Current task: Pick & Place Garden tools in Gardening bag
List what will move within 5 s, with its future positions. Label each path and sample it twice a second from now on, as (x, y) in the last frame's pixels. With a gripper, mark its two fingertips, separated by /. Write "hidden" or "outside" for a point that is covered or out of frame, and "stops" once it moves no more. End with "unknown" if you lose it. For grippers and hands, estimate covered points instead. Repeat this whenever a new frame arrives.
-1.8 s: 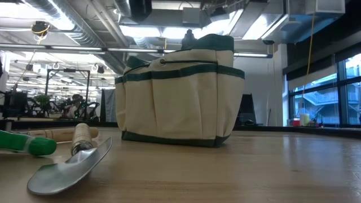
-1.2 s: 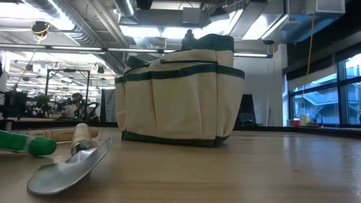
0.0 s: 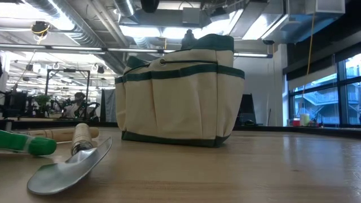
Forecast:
three-pronged hand rake with wooden handle: hidden hidden hidden hidden (115, 1) (149, 5) (147, 18) (144, 23) (141, 27) (140, 29) (138, 28)
robot's left gripper: outside outside outside outside outside outside (162, 4)/(162, 3) (160, 25)/(160, 24) (159, 9)/(158, 9) (160, 23)/(160, 23) (152, 13)/(152, 12)

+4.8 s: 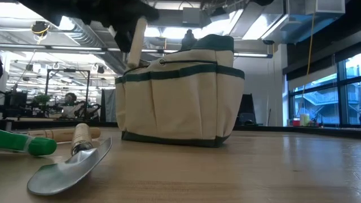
three-pronged hand rake with wooden handle: (140, 29) (135, 26) (132, 20) (134, 18) (131, 15) (127, 12) (127, 12) (129, 19) (137, 28) (147, 35) (147, 39)
robot's left gripper: (157, 14)/(157, 14) (151, 12)/(151, 12) (149, 1)/(149, 1) (150, 3)/(149, 2) outside outside outside (146, 1)/(146, 0) (152, 11)/(152, 10) (164, 19)/(164, 19) (163, 20)/(163, 20)
robot's right gripper: outside outside (178, 0)/(183, 29) (164, 40)/(173, 67) (154, 46)/(164, 68) (145, 54)/(156, 76) (142, 63)/(151, 82) (143, 60)/(151, 75) (151, 69)/(156, 79) (155, 74)/(155, 74) (161, 75)/(161, 76)

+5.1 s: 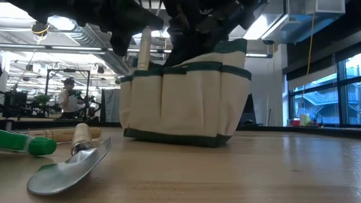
three-pronged hand rake with wooden handle: (146, 39) (146, 44) (145, 49) (144, 54) (139, 57) (142, 64) (145, 68) (149, 72) (148, 73) stops
robot's left gripper: (162, 24)/(162, 24) (164, 21)/(164, 21) (163, 30)/(163, 30) (158, 42)/(157, 41) (153, 43)/(153, 41) (154, 49)/(154, 39) (150, 53)/(149, 44) (151, 53)/(151, 50) (151, 58)/(151, 58) (146, 63)/(146, 63) (148, 53)/(147, 47)

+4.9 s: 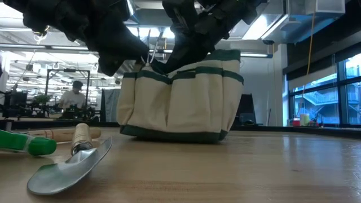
three-pronged hand rake with wooden handle: (146, 75) (154, 79) (158, 81) (157, 81) (156, 81) (156, 81) (156, 81) (156, 81) (157, 81) (163, 86) (168, 91)
robot's left gripper: (148, 55)/(147, 50) (141, 61)/(141, 49) (132, 31)/(131, 15) (120, 12)/outside (118, 11)/outside (114, 29)/(116, 12) (123, 45)/(128, 28) (134, 51)/(137, 45) (118, 83)/(118, 83) (130, 100)/(130, 100) (137, 103)/(138, 103)
robot's right gripper: (164, 71)/(164, 71) (164, 71)/(165, 71) (165, 70)/(165, 71) (164, 61)/(171, 73) (195, 22)/(199, 36) (285, 28)/(275, 45) outside/(340, 28) (306, 39)/(293, 55) (252, 69)/(249, 78) (233, 75)/(230, 87) (238, 72)/(234, 84)

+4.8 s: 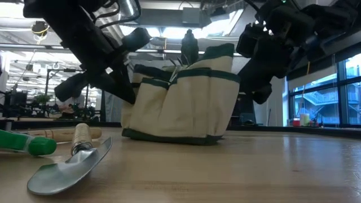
robot's left gripper: (135, 102)/(135, 102) (141, 106)/(141, 106) (158, 100)/(159, 100) (157, 63)/(158, 63) (155, 20)/(155, 20) outside outside outside outside outside outside
robot's right gripper: (237, 74)/(233, 86) (236, 73)/(232, 85) (236, 74)/(233, 86) (243, 78)/(239, 91) (245, 74)/(241, 89) (254, 60)/(250, 78) outside outside outside outside outside

